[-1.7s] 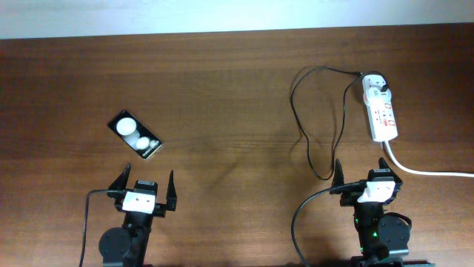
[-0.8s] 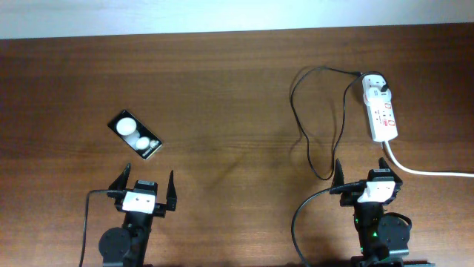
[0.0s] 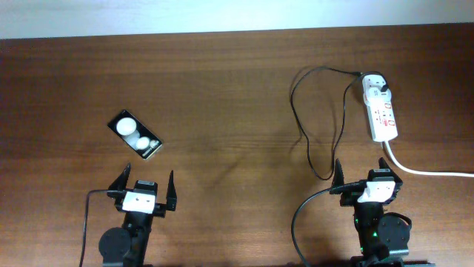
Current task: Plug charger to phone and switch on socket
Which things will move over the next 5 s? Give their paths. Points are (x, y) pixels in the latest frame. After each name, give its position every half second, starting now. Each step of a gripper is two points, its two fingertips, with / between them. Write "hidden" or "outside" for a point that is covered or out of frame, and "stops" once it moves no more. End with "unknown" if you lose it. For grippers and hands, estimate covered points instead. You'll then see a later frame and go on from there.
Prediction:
robot's left gripper: (131, 165)/(171, 171) (131, 165)/(171, 171) (131, 165)/(171, 171) (116, 157)/(162, 161) (85, 146)/(135, 141) (106, 133)/(149, 129) (124, 156)/(157, 136) (120, 156)/(144, 131) (119, 147)/(142, 121) (123, 141)/(147, 120) (127, 142)/(148, 125)

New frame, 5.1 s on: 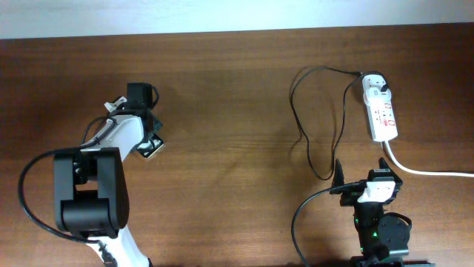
black Galaxy phone: (136, 134) (133, 137) (129, 139) (127, 139) (127, 139) (130, 143) (131, 148) (127, 147) (133, 154) (136, 169) (136, 176)
robot's left gripper: (129, 141)/(147, 127) (123, 139)/(153, 126) (119, 150)/(145, 130) (115, 150)/(140, 129) (120, 153)/(141, 135) (125, 154)/(144, 138) (122, 155)/(142, 138) (118, 153)/(138, 132) (125, 165)/(145, 142) (126, 184)/(146, 161) (129, 189)/(149, 167)

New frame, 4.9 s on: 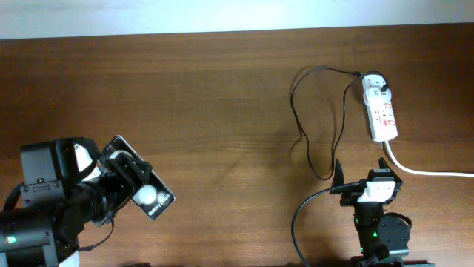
black Galaxy phone: (136, 177) (136, 174) (137, 167) (138, 155) (140, 143) (155, 141) (174, 140) (186, 142) (187, 145) (188, 148) (188, 156)
robot's left gripper: (128, 190)/(149, 167) (130, 188)/(150, 165) (131, 174)/(149, 150) (136, 162)/(150, 137) (136, 156)/(147, 128) (140, 156)/(150, 127) (167, 151)/(180, 125) (181, 156)/(197, 132) (181, 156)/(198, 131) (155, 156)/(183, 132) (132, 230)/(148, 195)
robot's right gripper: (339, 161)/(379, 159) (292, 200)/(299, 190) (291, 206)/(295, 195) (299, 181)/(303, 176) (226, 145)/(240, 134) (174, 169)/(194, 152) (180, 161)/(192, 152) (186, 153)/(195, 149) (191, 153)/(193, 152) (200, 142)/(200, 142) (193, 161)/(193, 161)

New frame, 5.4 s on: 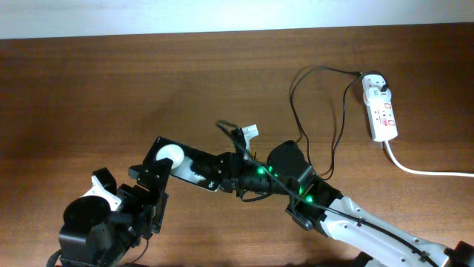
black Galaxy phone: (187, 165) (180, 180) (181, 174) (176, 182) (173, 203) (202, 194) (208, 192) stops
black charger cable: (326, 115) (326, 115) (326, 115) (326, 115) (326, 115) (326, 115) (326, 115) (326, 115) (324, 122) (320, 134) (317, 143)
robot's left gripper: (166, 192)/(170, 160) (171, 176)/(174, 150) (174, 165)/(174, 161) (168, 168)/(168, 166) (170, 200)/(171, 199) (210, 185)/(210, 185) (211, 185)/(211, 185) (207, 185)/(208, 185) stops
robot's right gripper: (194, 168)/(194, 169) (185, 183)/(185, 183) (186, 176)/(186, 176) (188, 168)/(195, 193) (236, 172)/(259, 195) (240, 174)/(265, 183) (276, 116)/(310, 124) (293, 76)/(314, 84) (288, 99)/(288, 99) (252, 158)/(285, 152) (268, 121)/(288, 128)

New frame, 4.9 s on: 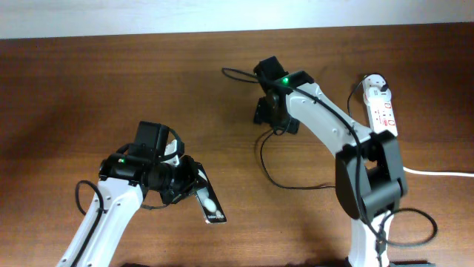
black Galaxy phone: (206, 193) (206, 193) (215, 169) (235, 114) (223, 110) (218, 111) (218, 111) (218, 111) (217, 113) (219, 119) (223, 124)
black charger cable: (317, 143) (318, 144) (324, 152) (325, 166) (316, 168) (312, 170) (312, 170) (312, 170) (311, 170) (307, 172) (305, 173)
robot's left gripper: (205, 185)/(206, 184) (205, 185)/(206, 184) (222, 160)/(222, 160) (241, 103)/(241, 103) (221, 97)/(221, 97) (222, 100)/(222, 100) stops
robot's right gripper: (262, 120)/(286, 127) (277, 127)/(285, 129) (270, 132)/(271, 132) (268, 184)/(268, 184) (254, 178)/(255, 178) (247, 179)/(247, 179) (248, 180)/(248, 180) (247, 179)/(248, 179) (246, 178)/(246, 178) (240, 178)/(241, 178) (235, 184)/(245, 178)

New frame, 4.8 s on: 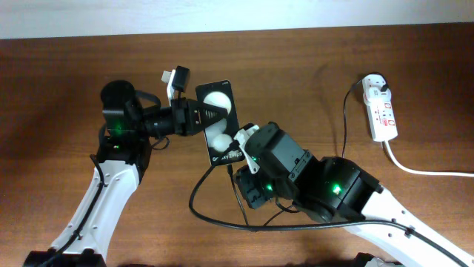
black Galaxy phone: (221, 123) (226, 125) (231, 128) (254, 135) (258, 144) (253, 144) (249, 143) stops
black charger cable: (305, 173) (306, 173) (306, 173) (315, 172) (315, 176) (313, 177) stops
robot's left gripper: (226, 113)/(226, 113) (224, 107)/(224, 107) (237, 117)/(237, 117) (263, 125)/(263, 125) (264, 132)/(265, 132) (257, 139)/(273, 132) (243, 135)/(268, 126) (229, 130)/(257, 128) (119, 122)/(165, 115) (63, 204)/(117, 208) outside
robot's right gripper: (236, 179)/(242, 175) (231, 176)/(237, 173) (227, 183)/(238, 177) (279, 214)/(303, 192) (298, 213)/(330, 189) (298, 218)/(334, 191) (299, 215)/(336, 189) (302, 219)/(339, 193) (309, 181)/(348, 170) (289, 174)/(335, 168) (291, 168)/(337, 170)

